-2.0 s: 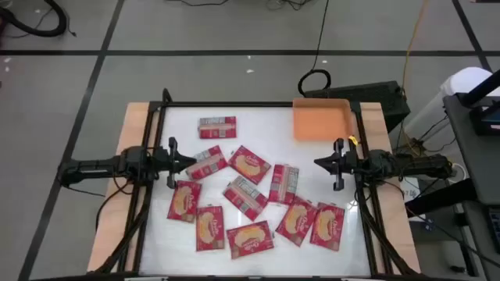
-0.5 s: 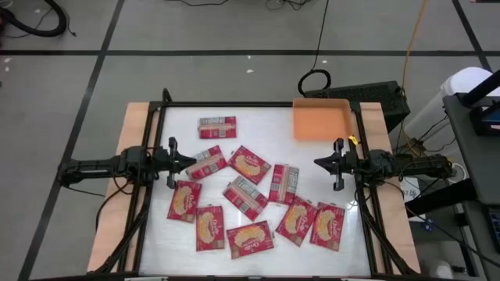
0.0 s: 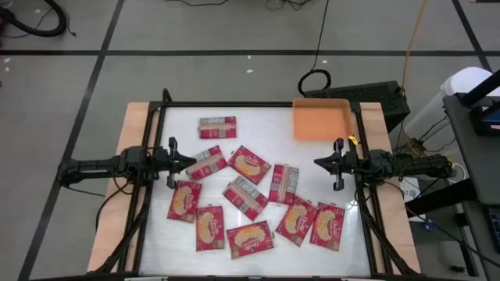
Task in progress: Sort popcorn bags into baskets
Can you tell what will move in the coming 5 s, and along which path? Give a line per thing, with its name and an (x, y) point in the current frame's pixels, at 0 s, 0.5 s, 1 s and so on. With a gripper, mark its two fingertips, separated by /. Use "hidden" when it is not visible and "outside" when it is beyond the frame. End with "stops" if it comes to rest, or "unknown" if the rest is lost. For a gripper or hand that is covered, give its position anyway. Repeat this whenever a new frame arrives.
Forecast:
robot's right gripper: (314, 162)/(314, 162) (314, 162)/(314, 162) (314, 162)/(314, 162) (314, 162)/(314, 162) (315, 162)/(315, 162) (315, 162)/(315, 162) (330, 148)/(330, 148) (304, 149)/(304, 149) (279, 163)/(279, 160) (270, 170)/(271, 161) (266, 172)/(267, 165)

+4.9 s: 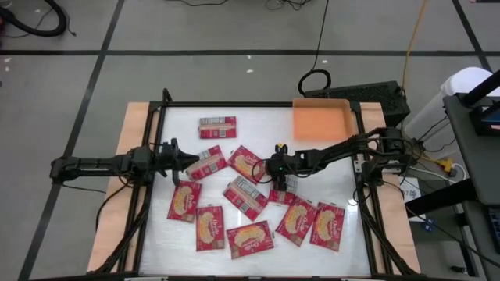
red popcorn bag: (248, 164) (246, 162) (245, 158) (249, 164) (262, 177) (262, 180) (257, 174) (259, 166) (261, 157) (267, 147) (291, 129)
robot's left gripper: (200, 158)/(200, 159) (199, 150)/(199, 151) (205, 144)/(207, 151) (227, 141)/(232, 154) (253, 154)/(253, 169) (262, 172)/(258, 185) (257, 170)/(257, 172) (249, 153)/(249, 155) (260, 149)/(260, 151) (260, 145)/(261, 152) (238, 139)/(244, 150)
robot's right gripper: (267, 173)/(268, 164) (265, 167)/(265, 166) (262, 157)/(262, 157) (255, 156)/(255, 156) (260, 166)/(260, 166) (260, 170)/(260, 170) (265, 158)/(266, 156) (274, 161)/(278, 150) (268, 163)/(270, 152) (270, 148)/(270, 147) (290, 125)/(291, 124)

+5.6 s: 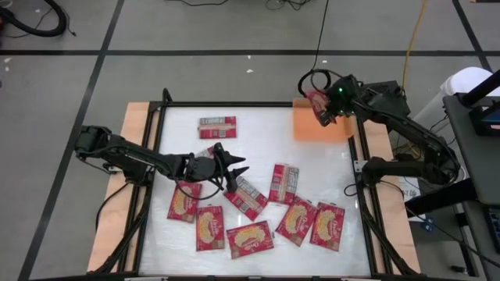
red popcorn bag: (320, 108) (326, 114) (328, 118) (325, 121) (322, 124) (320, 126) (319, 126) (319, 126) (306, 113) (289, 108) (277, 114)
robot's left gripper: (246, 159)/(249, 167) (247, 157)/(250, 166) (247, 157)/(250, 165) (247, 157)/(250, 165) (245, 141)/(250, 149) (242, 130)/(247, 138) (241, 125)/(246, 133) (242, 127)/(247, 135) (245, 118)/(250, 126) (255, 110)/(263, 125) (268, 113)/(274, 123)
robot's right gripper: (327, 107)/(327, 107) (331, 115)/(331, 115) (332, 117)/(333, 116) (330, 114)/(336, 112) (304, 125)/(307, 121) (301, 122)/(302, 114) (299, 125)/(300, 117) (302, 122)/(302, 121) (303, 99)/(303, 99) (292, 88)/(293, 88) (281, 100)/(281, 100)

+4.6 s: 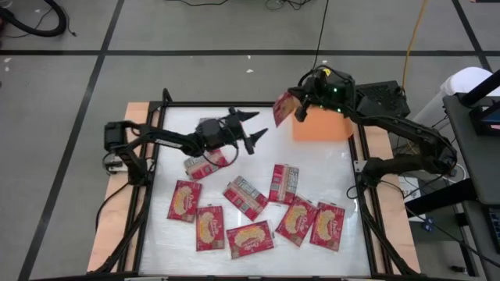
red popcorn bag: (286, 108) (275, 116) (275, 122) (274, 127) (282, 125) (302, 121) (322, 118) (329, 119) stops
robot's left gripper: (260, 113)/(268, 129) (269, 114)/(273, 120) (267, 119)/(267, 119) (269, 125)/(269, 126) (269, 123)/(269, 125) (263, 119)/(265, 128) (263, 129)/(265, 138) (266, 134)/(267, 143) (266, 137)/(267, 146) stops
robot's right gripper: (289, 90)/(289, 90) (282, 103)/(282, 103) (294, 110)/(297, 104) (283, 122)/(286, 113) (284, 121)/(284, 120) (308, 112)/(308, 112) (332, 111)/(333, 111) (332, 115)/(332, 115) (333, 113)/(333, 113) (332, 113)/(337, 111) (313, 113)/(317, 111)

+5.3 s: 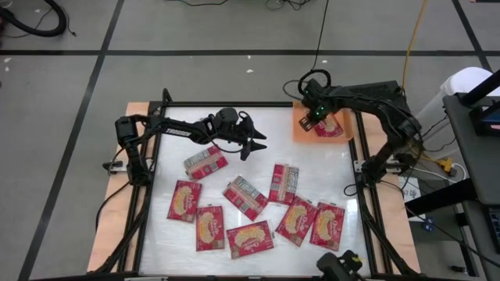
red popcorn bag: (217, 127) (217, 127) (217, 127) (217, 127) (217, 127) (217, 127) (217, 127) (216, 127) (215, 126) (212, 126) (229, 139)
robot's left gripper: (266, 139)/(266, 147) (265, 140)/(265, 148) (265, 140)/(265, 148) (265, 140)/(265, 149) (265, 140)/(265, 149) (254, 129)/(257, 138) (221, 130)/(226, 139) (227, 128)/(231, 142) (230, 132)/(232, 138) (227, 134)/(227, 134) (235, 132)/(235, 132)
robot's right gripper: (312, 120)/(313, 119) (329, 119)/(329, 119) (310, 122)/(310, 122) (316, 124)/(316, 124) (322, 121)/(323, 121) (296, 114)/(296, 114) (273, 129)/(274, 129) (272, 137)/(272, 137) (271, 138)/(271, 137) (270, 138)/(270, 138) (267, 142)/(268, 140)

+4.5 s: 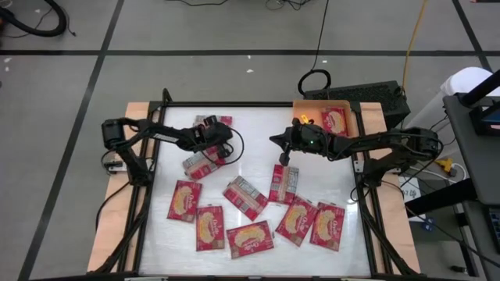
red popcorn bag: (212, 126) (229, 139) (239, 145) (241, 141) (240, 142) (259, 130) (290, 115) (299, 114) (304, 117) stops
robot's left gripper: (227, 134)/(227, 134) (235, 132)/(235, 132) (238, 131)/(238, 131) (238, 132)/(238, 132) (238, 132)/(238, 132) (232, 124)/(234, 131) (233, 127)/(236, 136) (237, 134)/(238, 142) stops
robot's right gripper: (270, 138)/(270, 138) (267, 142)/(268, 140) (253, 146)/(255, 140) (246, 143)/(248, 135) (246, 144)/(246, 142) (263, 131)/(263, 131) (297, 113)/(297, 113) (315, 103)/(315, 103) (311, 115)/(312, 114) (311, 118)/(312, 116) (311, 114)/(315, 110)

